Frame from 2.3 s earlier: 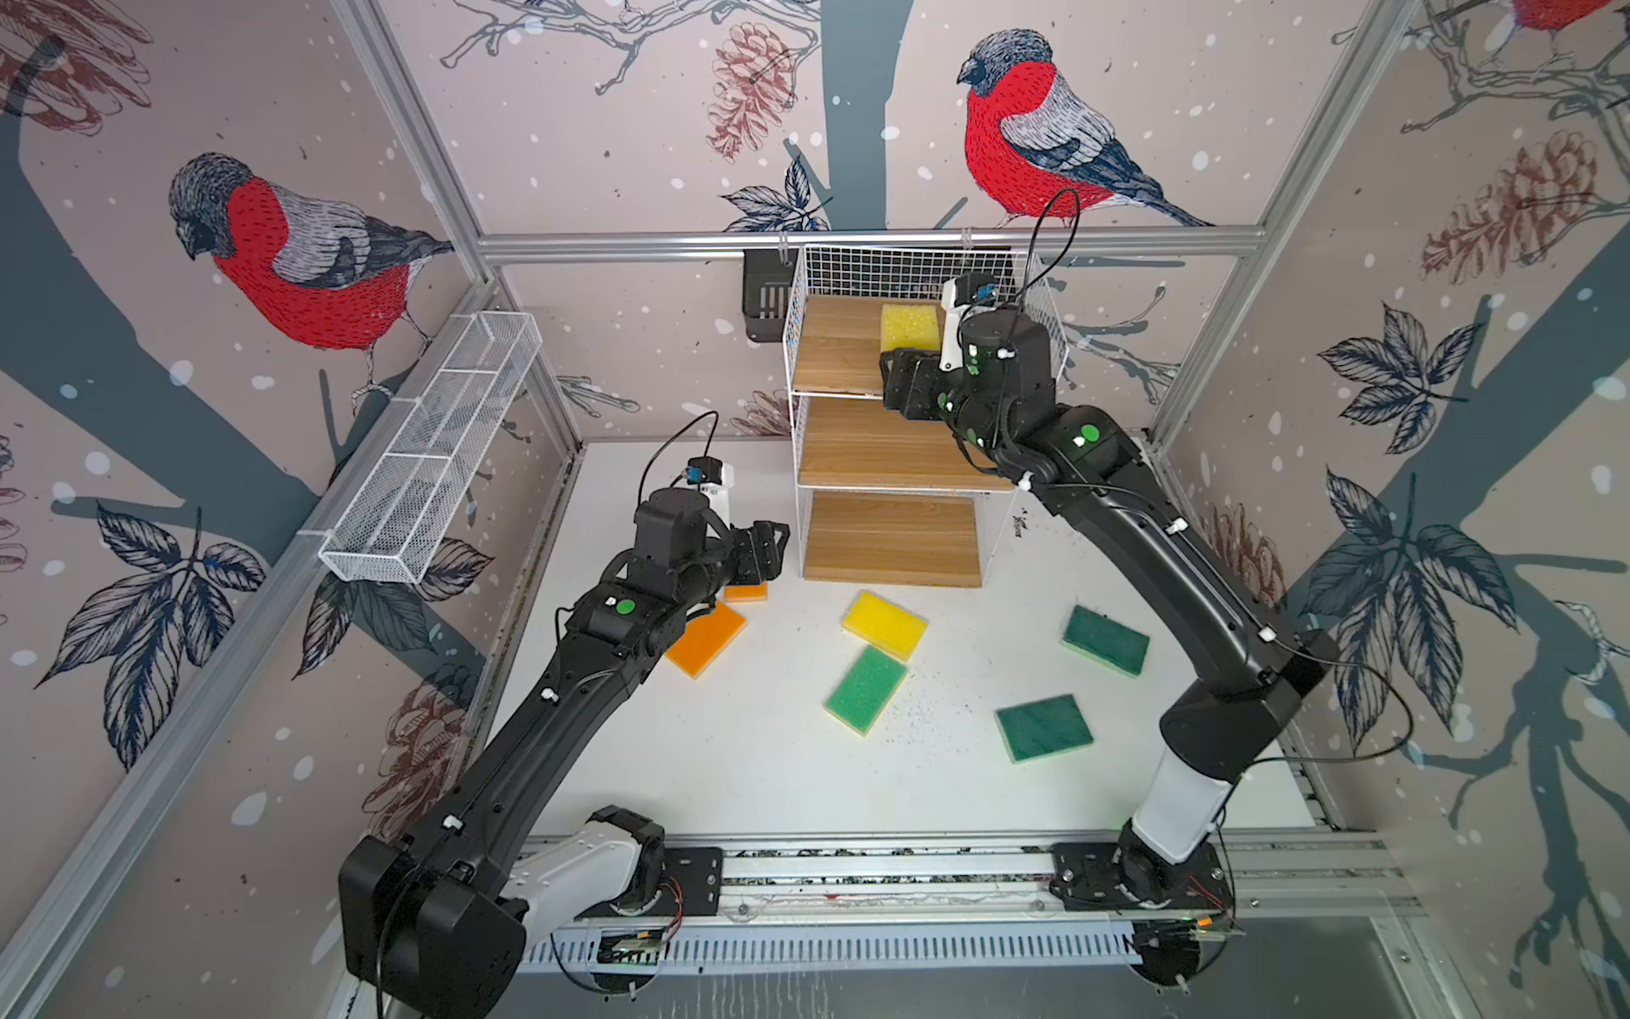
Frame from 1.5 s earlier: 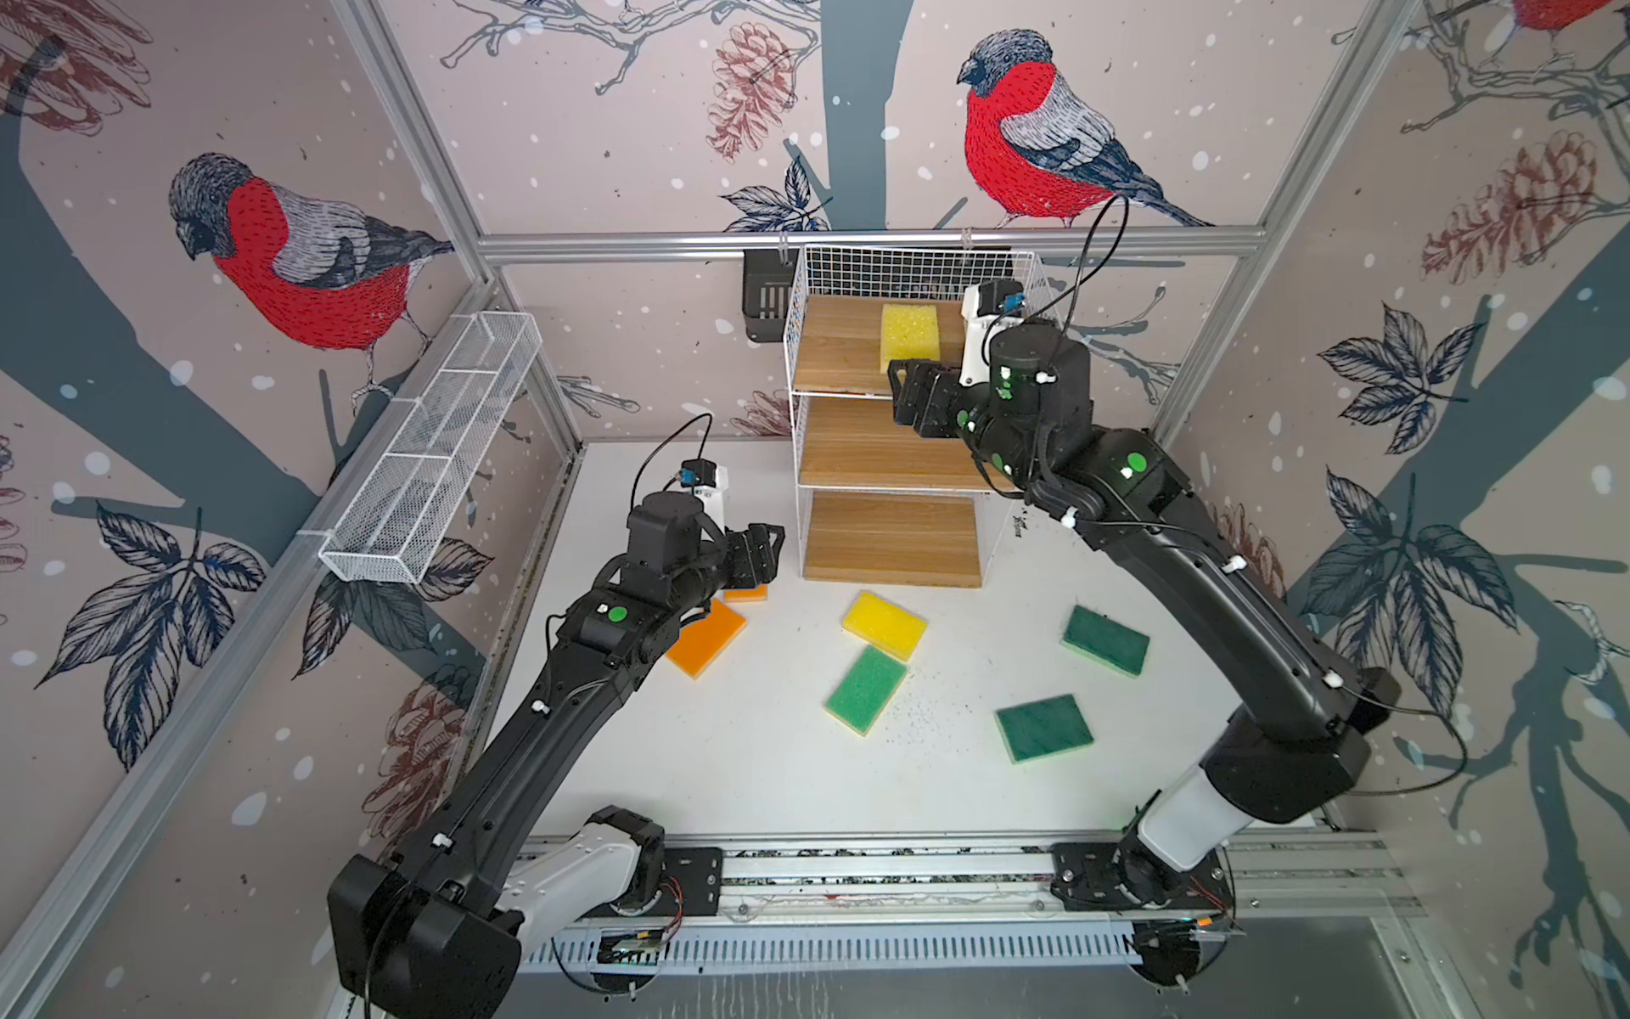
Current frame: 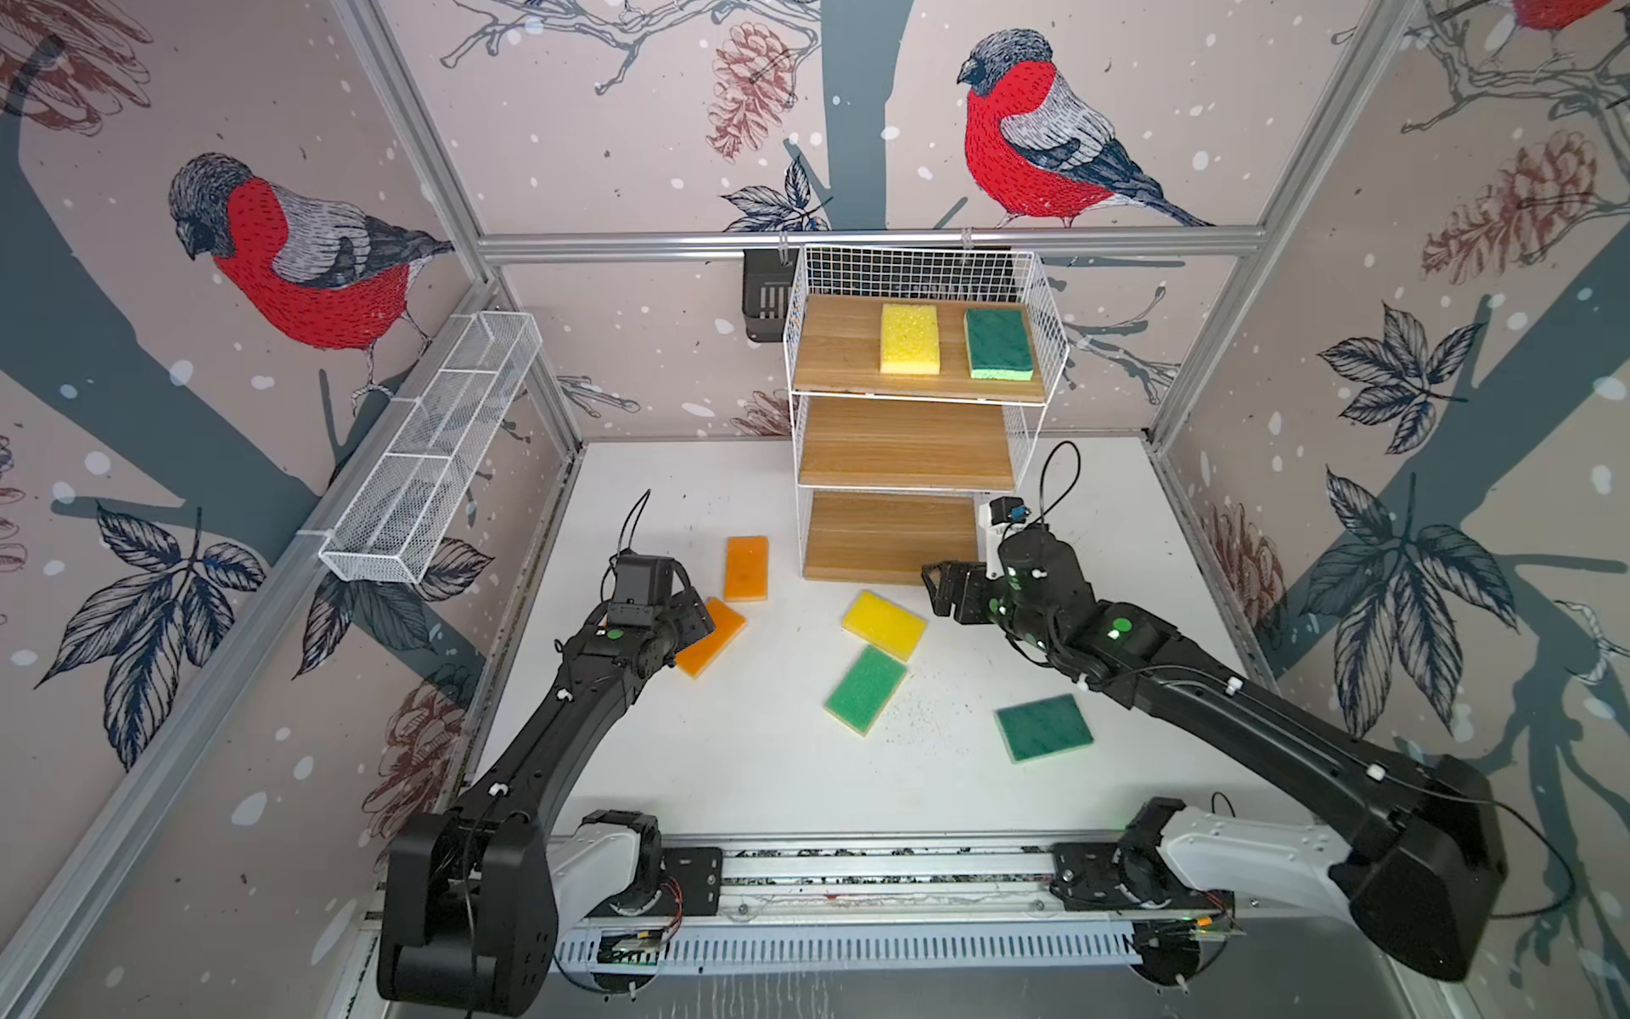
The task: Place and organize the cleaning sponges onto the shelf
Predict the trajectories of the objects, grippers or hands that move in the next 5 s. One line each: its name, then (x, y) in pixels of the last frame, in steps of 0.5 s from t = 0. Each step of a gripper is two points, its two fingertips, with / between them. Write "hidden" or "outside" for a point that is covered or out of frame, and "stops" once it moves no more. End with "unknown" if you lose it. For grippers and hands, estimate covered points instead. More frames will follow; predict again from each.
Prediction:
orange sponge: (705, 637) (705, 637) (705, 637) (711, 637) (716, 637) (716, 637) (719, 637) (729, 637) stops
robot's left gripper: (660, 632)/(701, 609) (656, 637)/(685, 615) (658, 639)/(677, 624) (671, 646)/(688, 632) (683, 647)/(704, 631) (678, 643)/(690, 633) (681, 655)/(692, 647) (702, 655)/(713, 647) (713, 656)/(741, 640) (705, 673)/(758, 654) (705, 674)/(763, 658)
robot's right gripper: (923, 571)/(975, 572) (898, 582)/(946, 582) (894, 587)/(943, 587) (896, 590)/(944, 590) (902, 593)/(949, 595) (913, 598)/(959, 600) (914, 598)/(959, 601) (916, 605)/(962, 608) stops

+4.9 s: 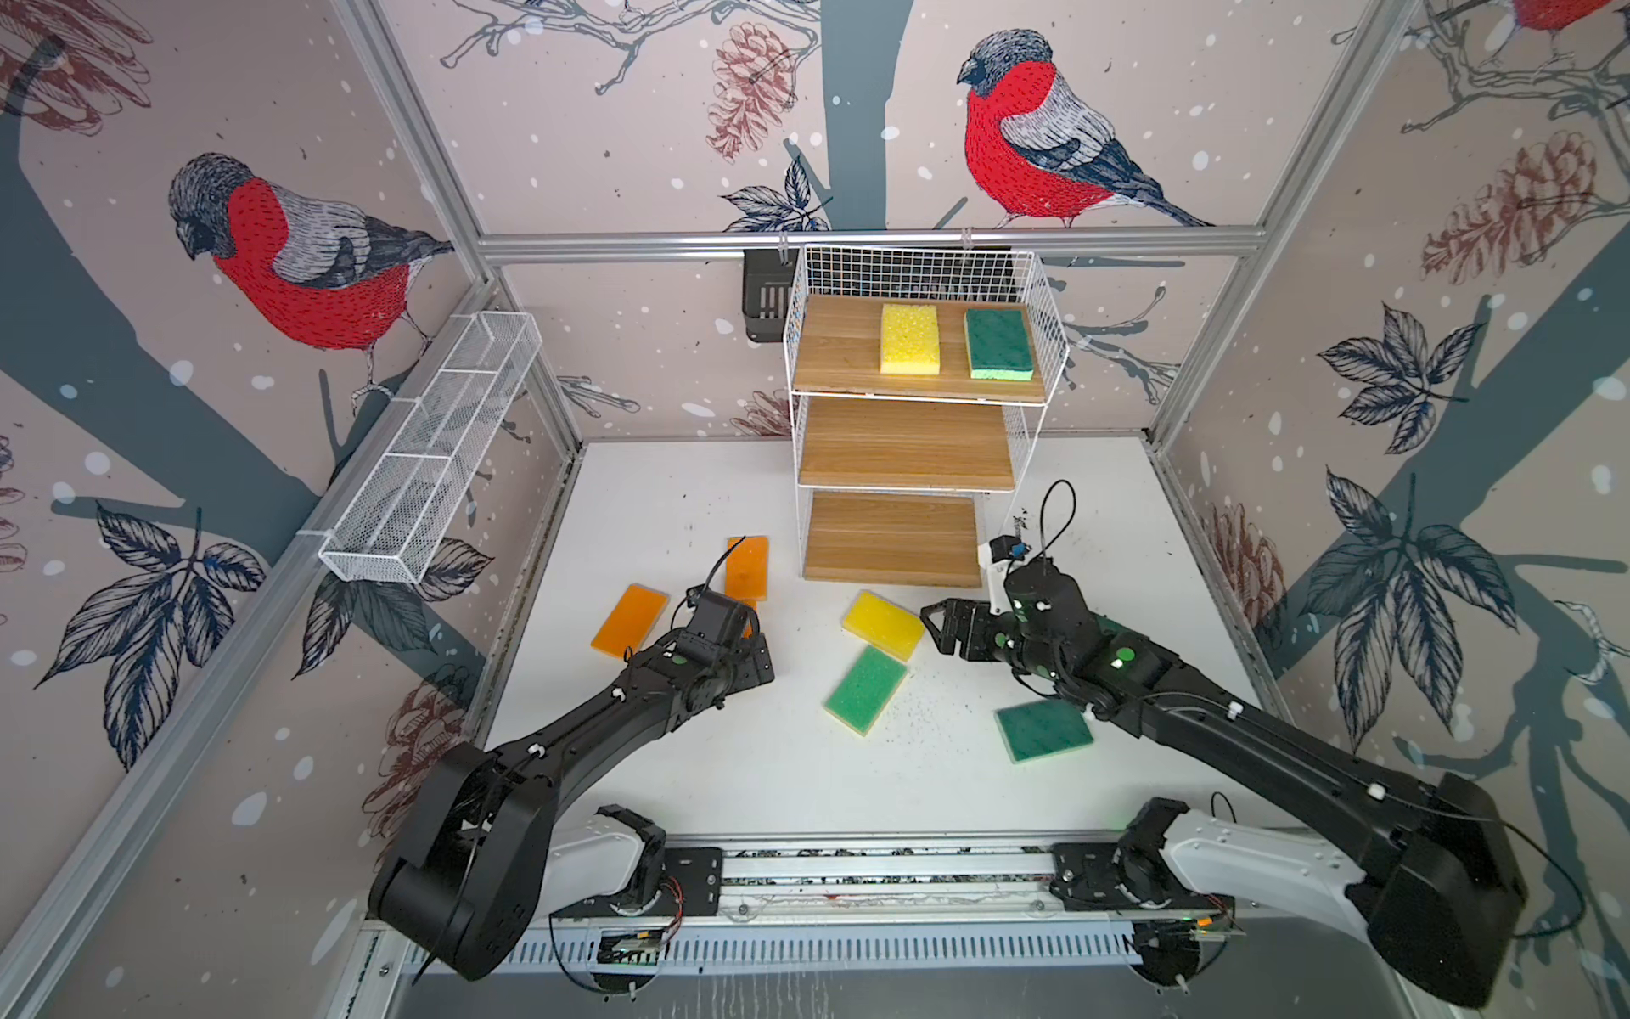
orange sponge: (739, 637) hidden hidden hidden hidden (736, 588) (731, 545) (744, 487) (800, 423) (833, 374) (844, 349)
robot's left gripper: (705, 674)/(762, 657) (714, 672)/(769, 660) (714, 669)/(764, 659) (721, 664)/(758, 656) (717, 661)/(756, 652) (710, 630)/(752, 622) (703, 589)/(748, 584) (710, 532)/(757, 532) (754, 469)/(803, 475) (788, 422)/(837, 428) (803, 385)/(852, 387)

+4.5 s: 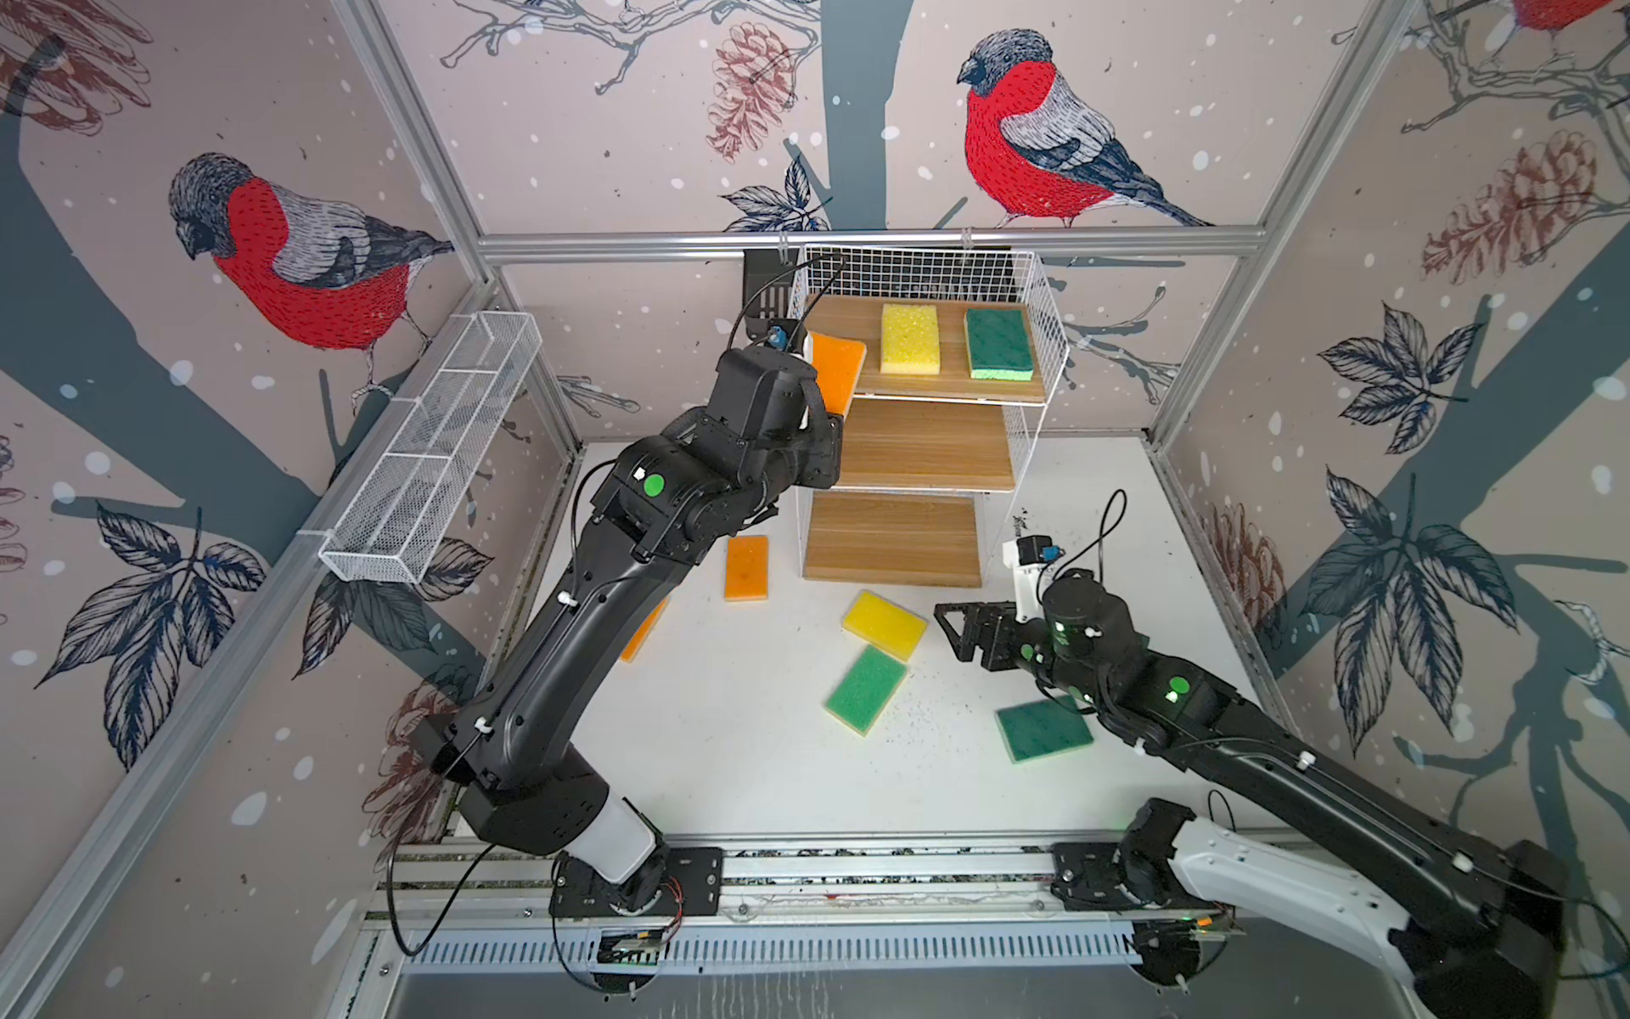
orange sponge: (833, 374) (844, 349) (856, 324) (853, 318) (851, 318) (850, 317) (848, 319) (846, 336) stops
robot's left gripper: (788, 422)/(837, 428) (803, 385)/(852, 387) (821, 372)/(868, 372) (819, 367)/(866, 365) (817, 368)/(865, 365) (813, 367)/(862, 363) (809, 364)/(862, 358) (809, 360)/(866, 352) (812, 360)/(871, 350) (806, 361)/(868, 351) (809, 380)/(859, 375)

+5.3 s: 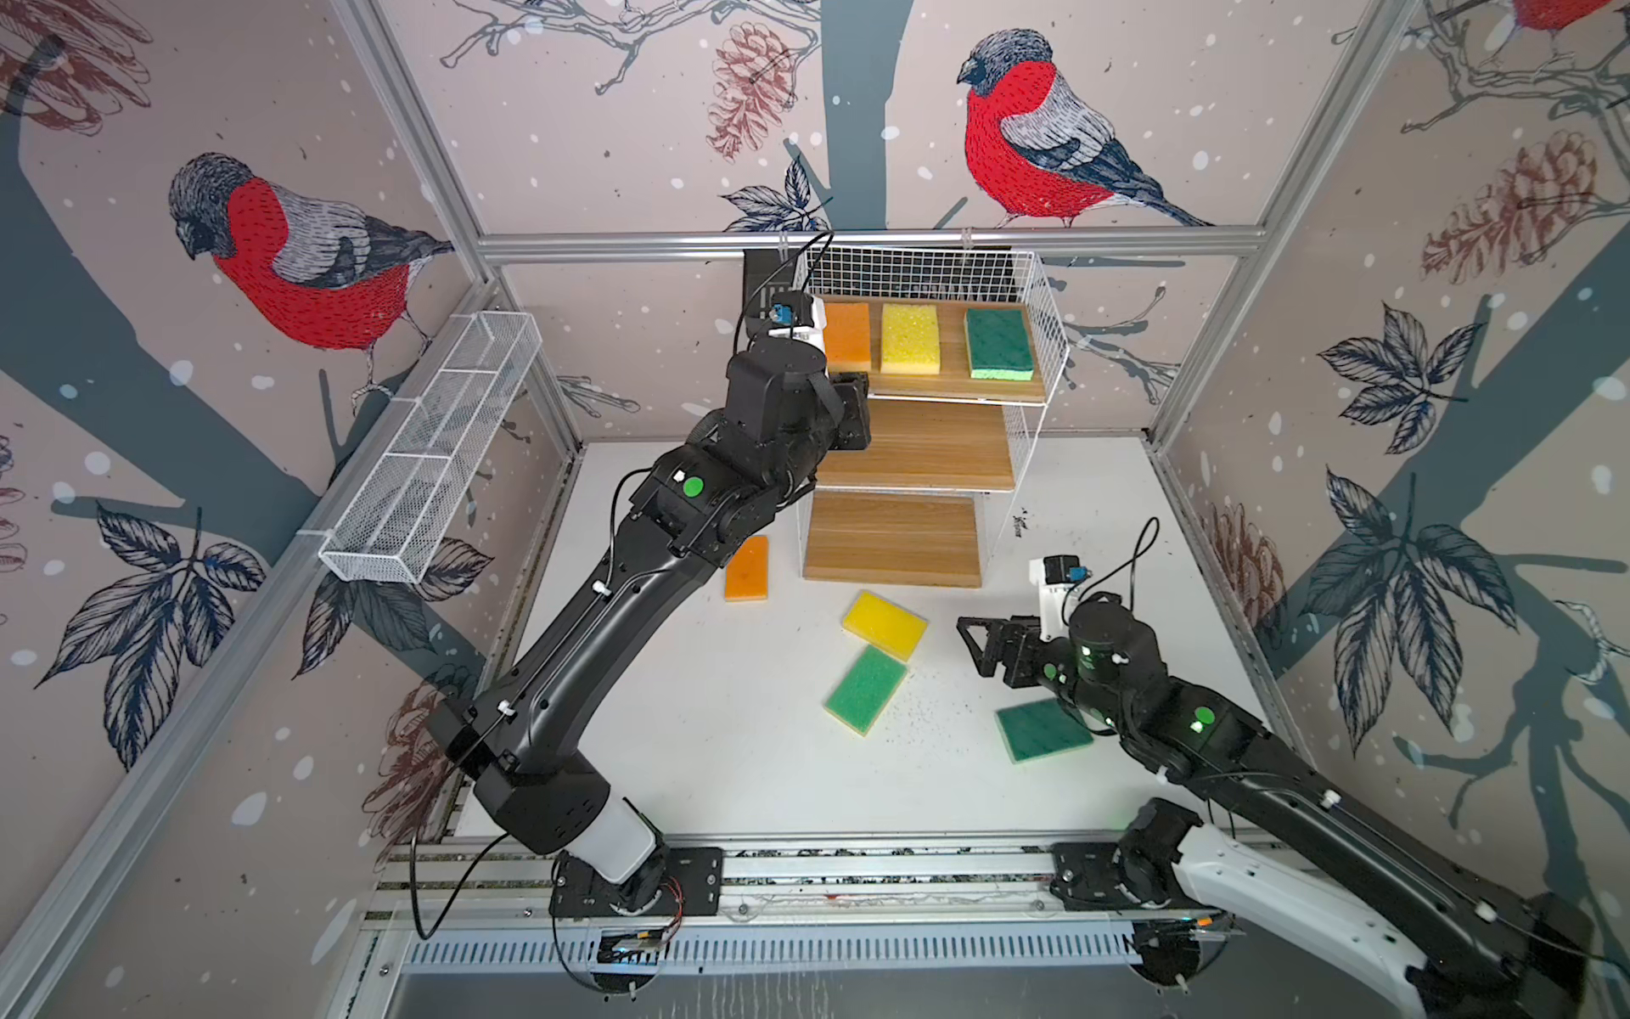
robot's left gripper: (830, 380)/(865, 378) (856, 381)/(869, 381) (852, 374)/(864, 373) (849, 368)/(862, 367) (843, 367)/(855, 366) (834, 364)/(847, 362) (830, 363)/(843, 361) (835, 373)/(852, 371) (800, 420)/(827, 419) (769, 486)/(804, 486) (748, 550)/(776, 550)
robot's right gripper: (960, 622)/(1010, 620) (962, 622)/(1012, 620) (963, 622)/(1014, 620) (964, 624)/(1014, 622) (964, 625)/(1015, 622) (966, 624)/(1017, 622) (966, 625)/(1018, 623) (968, 622)/(1020, 621) (974, 611)/(1028, 616) (995, 622)/(1052, 637) (1015, 662)/(1069, 686)

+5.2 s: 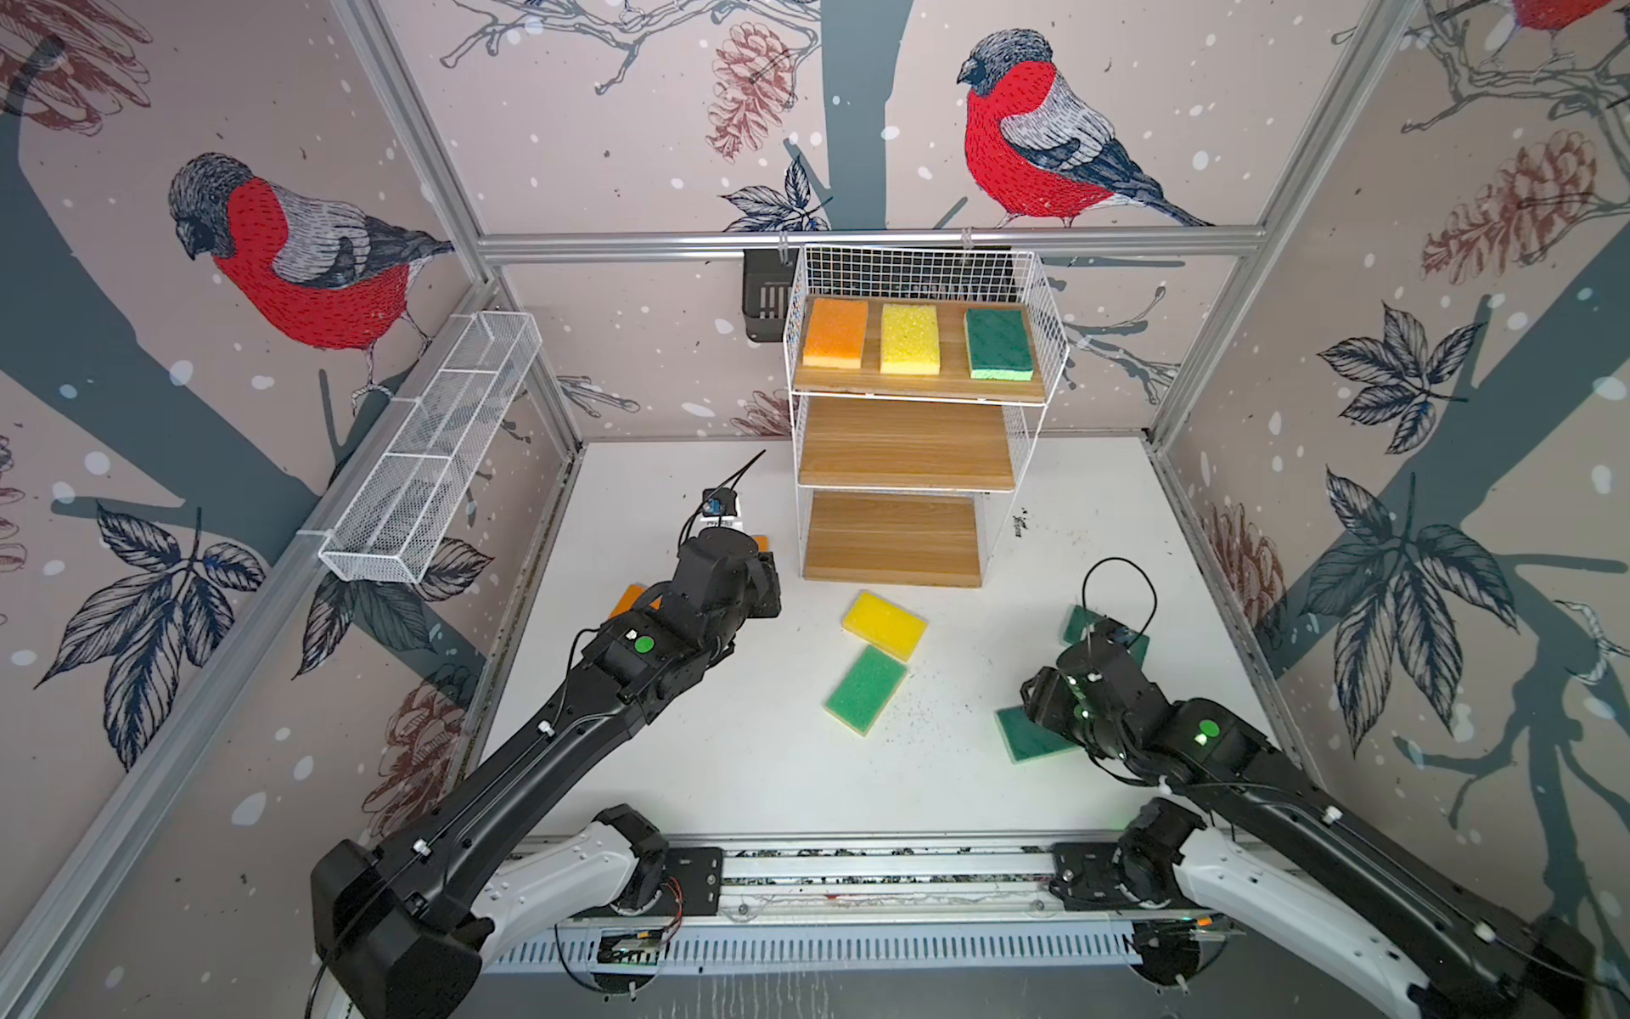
dark green sponge: (1042, 726) (1042, 726) (1041, 722) (1040, 704) (1043, 690) (1042, 688) (1039, 683) (1031, 685) (1009, 687) stops
robot's left gripper: (746, 558)/(771, 557) (746, 569)/(770, 568) (743, 570)/(767, 569) (737, 571)/(761, 569) (731, 574)/(755, 572) (729, 574)/(752, 572) (729, 583)/(752, 580) (722, 579)/(746, 575) (710, 584)/(734, 580) (706, 602)/(730, 597) (708, 603)/(733, 598)
robot's right gripper: (1023, 688)/(1064, 708) (1041, 748)/(1051, 754) (1037, 767)/(1039, 769) (1012, 723)/(1015, 725) (977, 655)/(983, 658) (995, 648)/(1038, 668) (1043, 644)/(1087, 671) (1018, 661)/(1060, 684) (964, 664)/(1004, 682) (977, 639)/(1026, 659) (1002, 671)/(1051, 694)

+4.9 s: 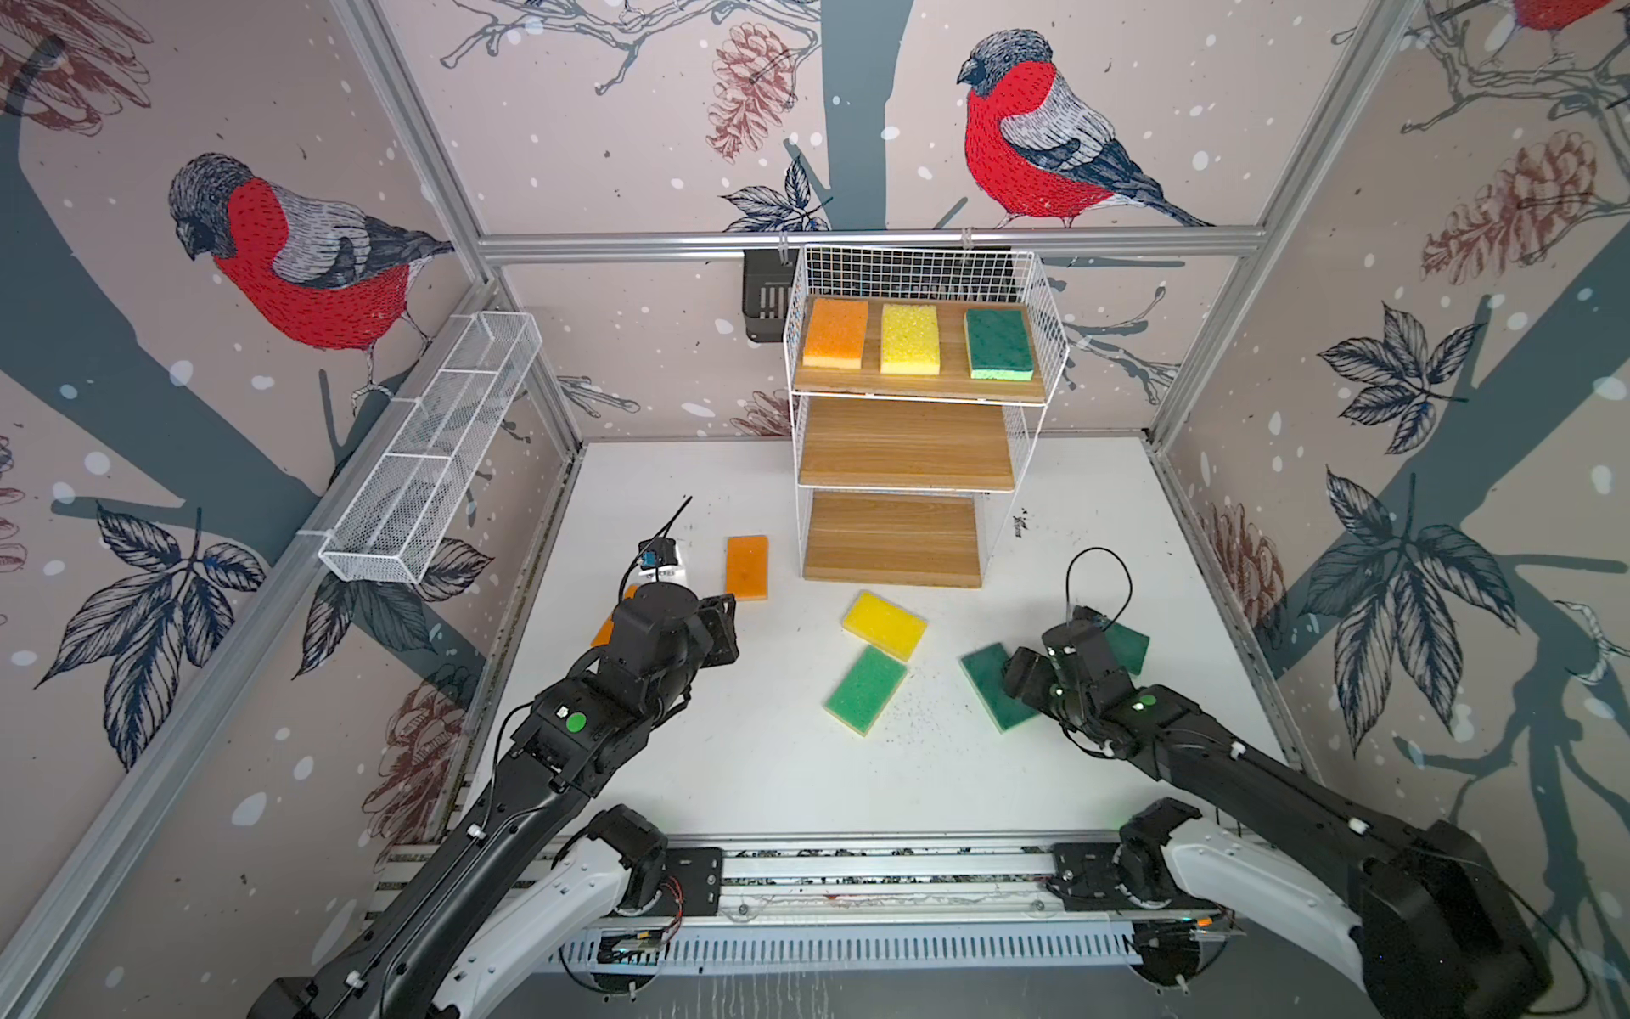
dark green sponge: (998, 685) (987, 680) (980, 678) (972, 678) (966, 677) (963, 675) (971, 618) (972, 550) (969, 489) (960, 464) (958, 446)
robot's left gripper: (708, 603)/(733, 598) (704, 605)/(729, 599) (699, 608)/(725, 602) (693, 614)/(720, 608) (693, 618)/(720, 612) (697, 617)/(724, 612) (702, 610)/(729, 604) (699, 603)/(727, 599) (704, 586)/(732, 583) (714, 572)/(742, 570) (718, 570)/(746, 569)
robot's right gripper: (1005, 667)/(1054, 691) (974, 686)/(1022, 702) (953, 696)/(1007, 707) (945, 700)/(1002, 706) (953, 702)/(1006, 710) (966, 703)/(1010, 710) (955, 653)/(1001, 658) (951, 579)/(999, 583) (945, 527)/(993, 531) (939, 500)/(986, 504) (935, 481)/(983, 485)

